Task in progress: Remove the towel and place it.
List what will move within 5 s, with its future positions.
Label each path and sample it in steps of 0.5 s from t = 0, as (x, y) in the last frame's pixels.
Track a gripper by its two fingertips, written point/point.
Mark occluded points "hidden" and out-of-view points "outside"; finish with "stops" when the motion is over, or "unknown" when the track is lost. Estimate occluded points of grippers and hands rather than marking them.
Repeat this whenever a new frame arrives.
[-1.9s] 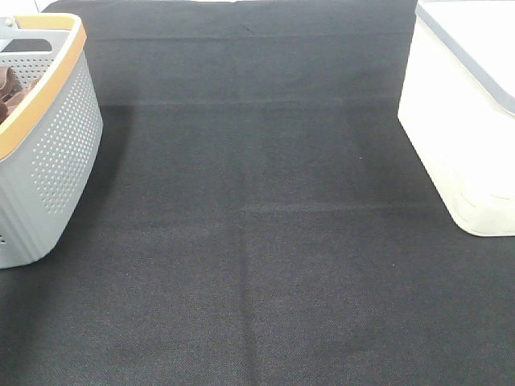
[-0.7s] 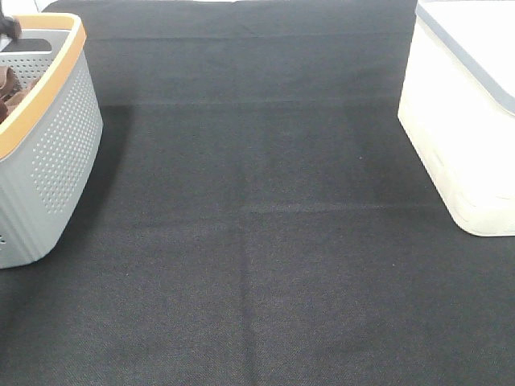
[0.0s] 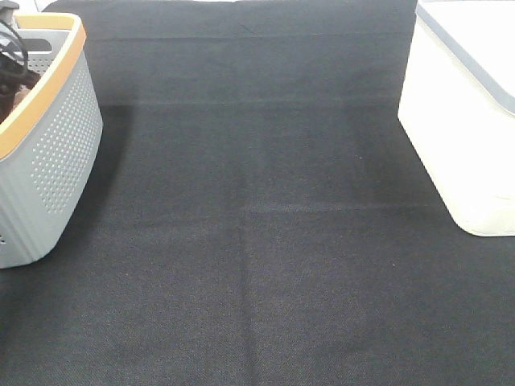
brown towel: (6, 109) (6, 109) (6, 109) (6, 105) (6, 95) (96, 72) (186, 49) (271, 29) (289, 44) (306, 59) (315, 67)
right gripper: outside outside outside outside outside outside outside outside outside (336, 121)/(342, 111) (314, 110)/(320, 100)

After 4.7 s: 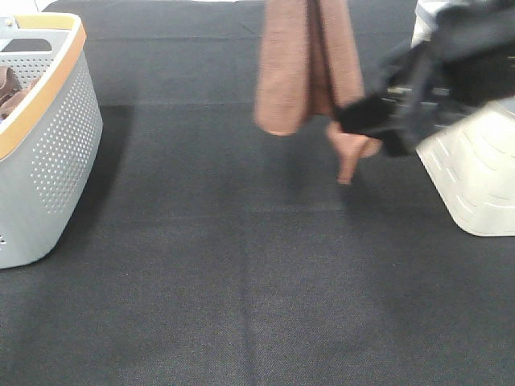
brown towel: (312, 64) (317, 68) (321, 72) (270, 63) (289, 65) (291, 68) (285, 68) (296, 69) (293, 70) (289, 71) (281, 71)
right gripper: (336, 121)/(342, 111) (303, 104)/(308, 95) (270, 87)/(275, 79) (260, 97)/(265, 89) (229, 121)/(231, 112) (208, 127)/(208, 117) (213, 124)/(212, 103) (225, 128)/(222, 94) (237, 128)/(233, 86) (248, 128)/(244, 81) (257, 129)/(255, 83)

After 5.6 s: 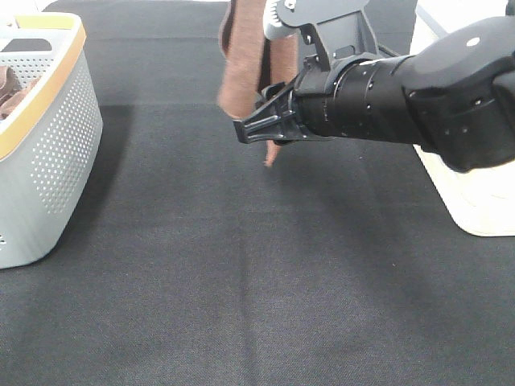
brown towel: (262, 63) (269, 65) (267, 63) (273, 59) (283, 58) (275, 61) (281, 63) (276, 64) (245, 80) (203, 103) (210, 117)
right gripper: (266, 129)/(264, 88) (256, 139)/(251, 93) (239, 127)/(228, 76) (234, 112)/(223, 60) (244, 110)/(238, 60) (260, 112)/(254, 63) (277, 107)/(276, 61) (281, 106)/(289, 72) (237, 117)/(250, 87) (186, 161)/(198, 138) (244, 175)/(250, 166)

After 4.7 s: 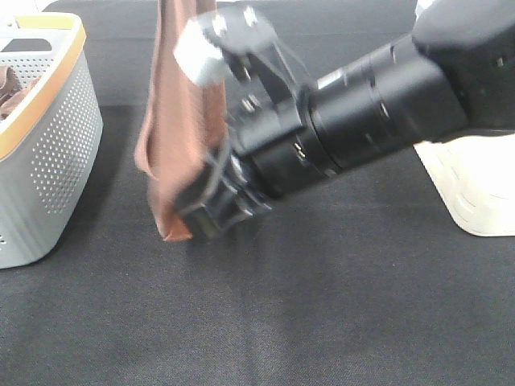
brown towel: (183, 113) (231, 118) (262, 80) (259, 44) (259, 44) (239, 69) (249, 102) (256, 138) (259, 175) (259, 210) (258, 219)
left gripper: outside outside outside outside outside (151, 23)/(158, 23) (151, 87)/(158, 86) (149, 153)/(156, 153) (145, 221)/(153, 221) (116, 249)/(165, 263) (97, 193)/(171, 209)
right gripper: (177, 206)/(183, 195) (295, 151)/(299, 145) outside outside outside (320, 42)/(327, 42) (342, 94)/(349, 94) (357, 159)/(364, 159) (367, 218)/(375, 218) (358, 253)/(403, 250) (363, 224)/(424, 225)

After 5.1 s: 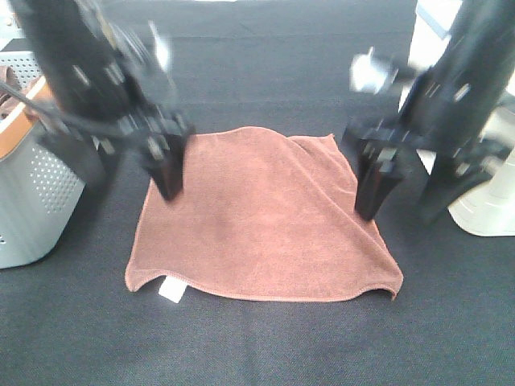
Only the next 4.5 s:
left gripper: (95, 183)/(171, 199) (6, 64)/(43, 68) outside outside outside outside outside outside outside outside
right gripper: (365, 219)/(426, 220) (426, 157)/(494, 153) outside outside outside outside outside outside outside outside

